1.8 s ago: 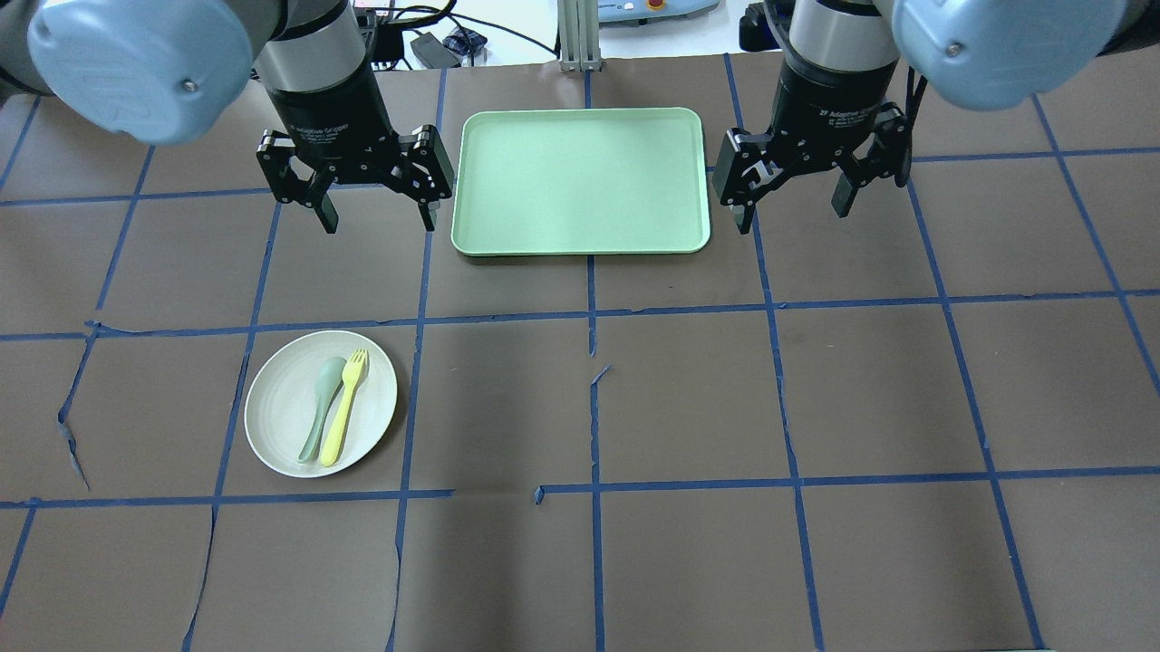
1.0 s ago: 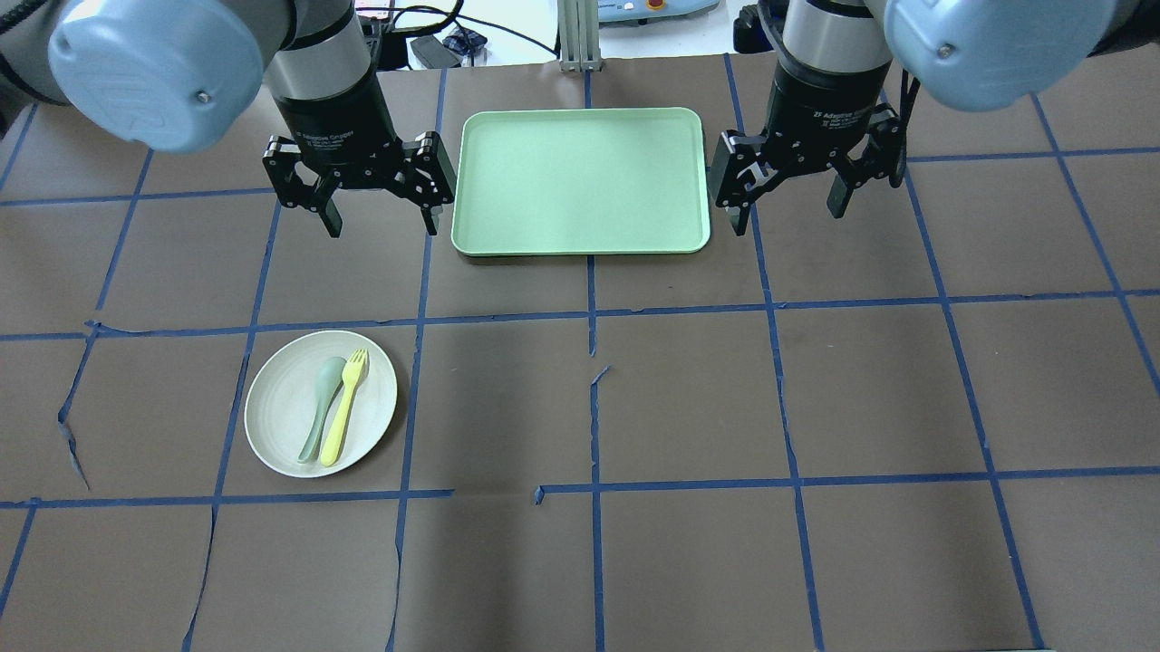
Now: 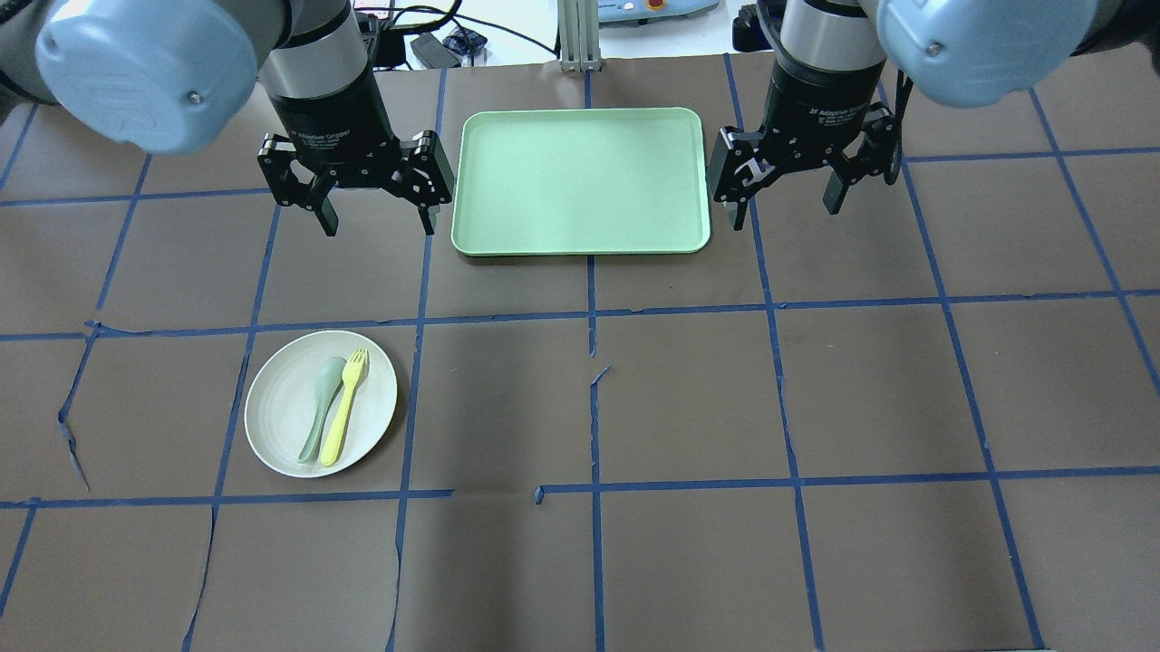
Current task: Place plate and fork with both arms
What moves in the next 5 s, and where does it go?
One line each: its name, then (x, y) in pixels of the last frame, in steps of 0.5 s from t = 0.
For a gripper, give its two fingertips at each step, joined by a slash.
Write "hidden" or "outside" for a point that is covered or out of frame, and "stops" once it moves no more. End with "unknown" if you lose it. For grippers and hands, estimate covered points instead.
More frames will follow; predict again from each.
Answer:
robot's left gripper: (340, 232)/(429, 230) (342, 235)/(432, 233) (310, 246)/(398, 241) (192, 259)/(275, 250) (159, 322)/(232, 313) (185, 373)/(250, 364) (213, 406)/(273, 398) (232, 422)/(282, 415) (252, 426)/(277, 423) (244, 395)/(255, 394) (227, 357)/(227, 357)
robot's right gripper: (738, 223)/(825, 209) (734, 222)/(819, 209) (733, 232)/(817, 218) (731, 235)/(814, 221) (726, 236)/(809, 222) (724, 237)/(807, 224) (724, 238)/(806, 225) (723, 241)/(806, 228) stops

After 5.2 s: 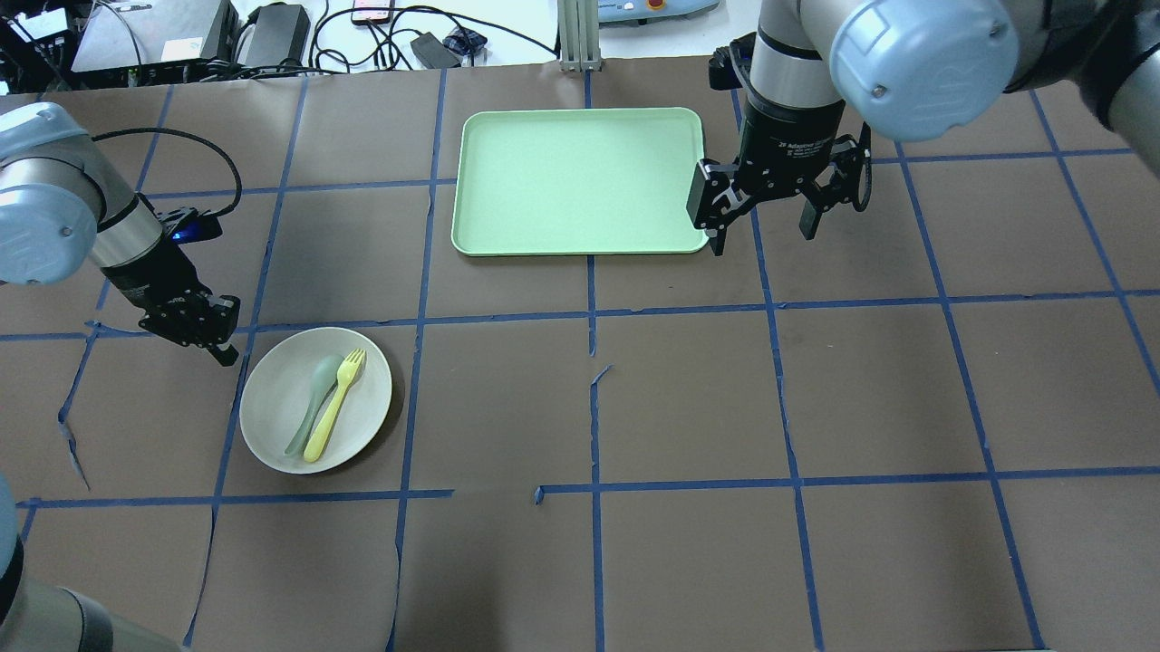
white round plate: (315, 400) (315, 400) (315, 400) (315, 400) (314, 397) (322, 383) (327, 364) (344, 312) (406, 235) (499, 177) (553, 161)
yellow fork: (333, 406) (333, 406) (333, 406) (333, 406) (330, 404) (339, 389) (345, 371) (361, 318) (418, 240) (509, 185) (561, 169)
pale green spoon: (314, 402) (314, 402) (314, 402) (314, 402) (310, 399) (319, 385) (325, 368) (340, 318) (397, 244) (491, 190) (544, 174)
robot's left gripper: (232, 362)/(233, 362) (235, 385)/(262, 382) (233, 402)/(278, 395) (246, 420)/(290, 414) (257, 408)/(276, 406) (255, 388)/(262, 387) (263, 373)/(266, 373) (240, 337)/(242, 336) (336, 256)/(338, 255) (445, 191)/(447, 190) (496, 184)/(498, 183)

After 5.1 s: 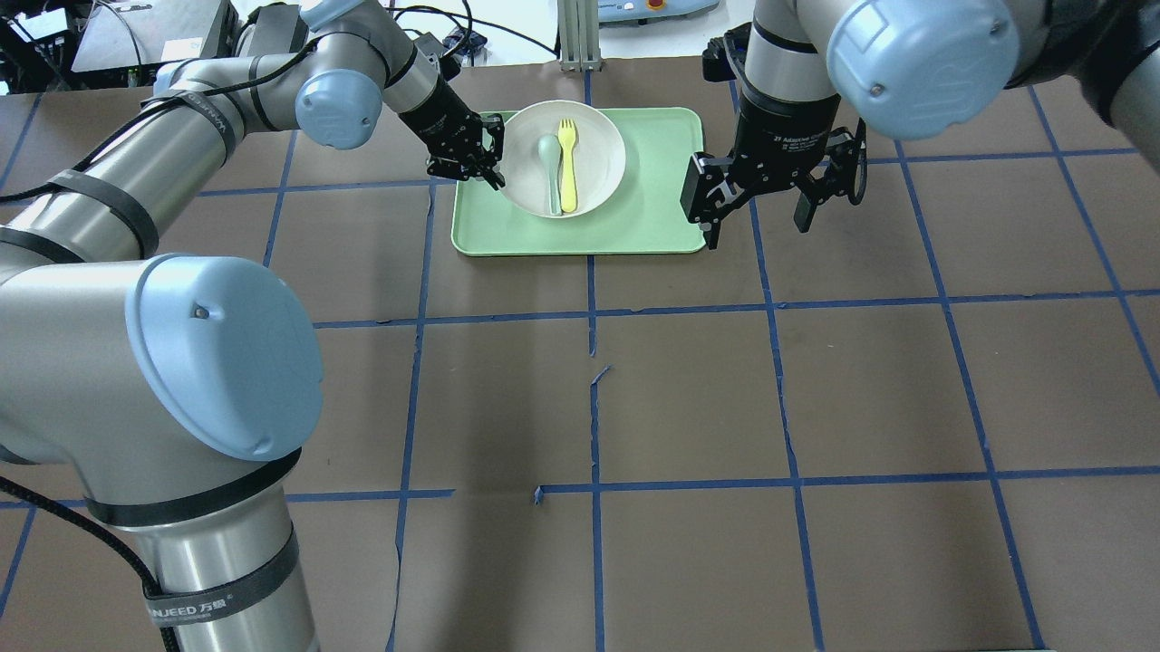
white round plate: (560, 159) (575, 169) stops
yellow fork: (567, 167) (582, 178) stops
pale green spoon: (551, 172) (564, 182) stops
robot's left gripper: (500, 186)/(502, 185) (513, 195)/(517, 193) (479, 188)/(517, 170) (356, 197)/(419, 185) (275, 199)/(347, 188) (267, 204)/(340, 193) (276, 210)/(347, 198) (278, 218)/(349, 206) stops
robot's right gripper: (713, 241)/(796, 227) (706, 236)/(789, 223) (705, 232)/(787, 220) (663, 176)/(738, 173) (611, 153)/(672, 154) (584, 145)/(626, 148) (577, 160)/(611, 164) (587, 163)/(619, 165) (581, 169)/(611, 172) (578, 182)/(608, 184) (584, 200)/(614, 200)

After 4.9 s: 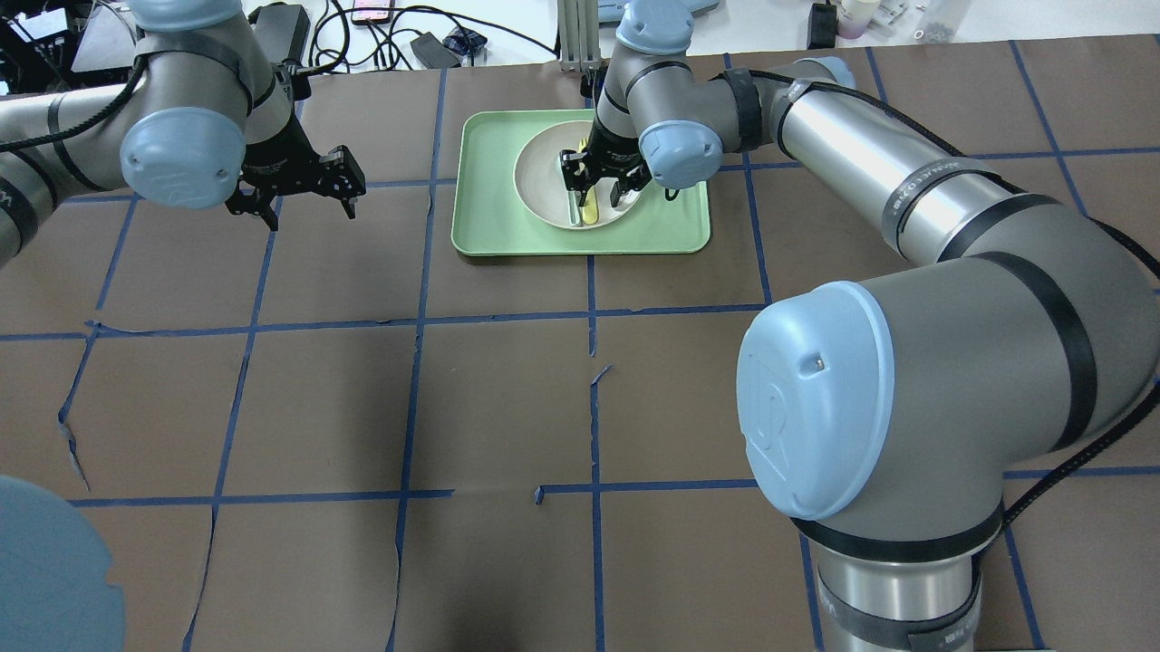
yellow fork: (587, 181) (590, 180) (591, 179) (591, 179) (592, 179) (597, 179) (599, 178) (601, 165) (603, 147) (662, 134) (696, 132)
robot's left gripper: (279, 226)/(350, 214) (280, 227)/(350, 215) (278, 225)/(348, 214) (279, 229)/(350, 217) (287, 243)/(356, 231) (293, 244)/(360, 232) (296, 246)/(363, 234) (297, 250)/(364, 239) (296, 250)/(363, 238) (294, 251)/(361, 239) (295, 265)/(362, 252)
robot's right gripper: (584, 199)/(614, 199) (581, 201)/(613, 201) (581, 189)/(611, 190) (585, 188)/(615, 188) (586, 190)/(615, 190) (587, 193)/(615, 193) (597, 194)/(606, 194) (596, 188)/(604, 189) (593, 167)/(601, 168) (666, 155)/(674, 155) (701, 151)/(710, 150)

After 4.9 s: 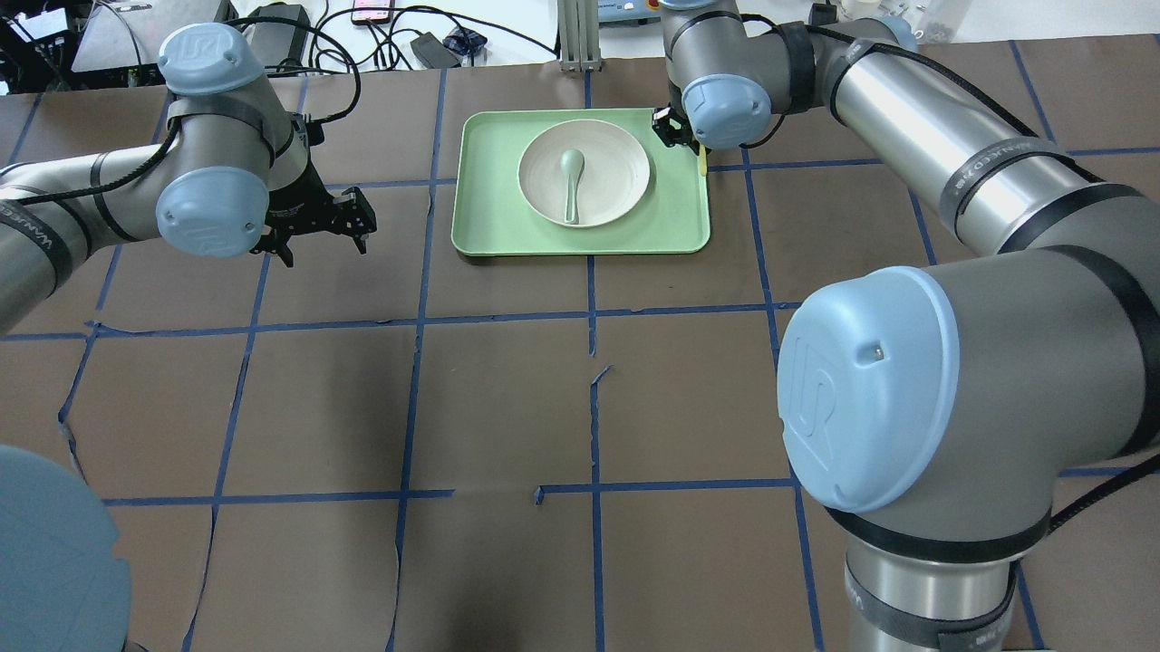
yellow fork: (698, 130) (686, 145) (673, 173) (681, 183) stops
robot's left gripper: (295, 262)/(361, 250) (295, 273)/(361, 260) (293, 275)/(358, 262) (282, 270)/(349, 257) (270, 256)/(341, 239) (254, 217)/(335, 198) (261, 211)/(346, 194) (259, 189)/(345, 176) (293, 200)/(381, 197) (313, 218)/(401, 216) (316, 220)/(403, 218)
robot's right gripper: (701, 150)/(709, 150) (686, 163)/(694, 162) (673, 189)/(681, 189) (664, 174)/(715, 165) (667, 173)/(736, 163) (717, 172)/(800, 160) (751, 175)/(841, 162) (753, 196)/(842, 184) (754, 193)/(844, 181) (751, 180)/(843, 168) (747, 186)/(838, 174)

